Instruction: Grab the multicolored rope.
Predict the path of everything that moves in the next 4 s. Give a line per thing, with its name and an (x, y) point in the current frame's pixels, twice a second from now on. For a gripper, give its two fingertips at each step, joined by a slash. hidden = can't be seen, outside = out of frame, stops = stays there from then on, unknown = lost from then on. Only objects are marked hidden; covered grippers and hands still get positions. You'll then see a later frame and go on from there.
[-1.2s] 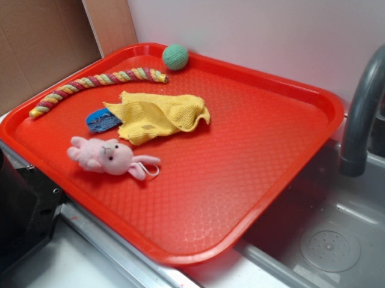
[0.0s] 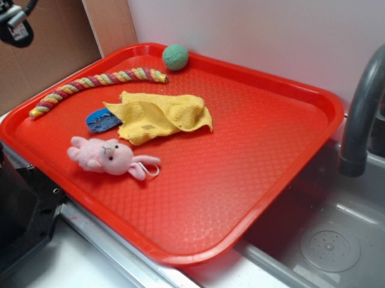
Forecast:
multicolored twisted rope: (94, 82) (94, 82) (94, 82) (94, 82) (94, 82) (94, 82) (94, 82) (94, 83) (88, 92)
black robot gripper: (23, 46)/(28, 17) (42, 72)/(46, 43) (48, 102)/(58, 74) (46, 113)/(61, 85) (50, 105)/(66, 76) (68, 91)/(85, 62) (91, 90)/(105, 64) (100, 95)/(111, 72) (94, 103)/(102, 83)

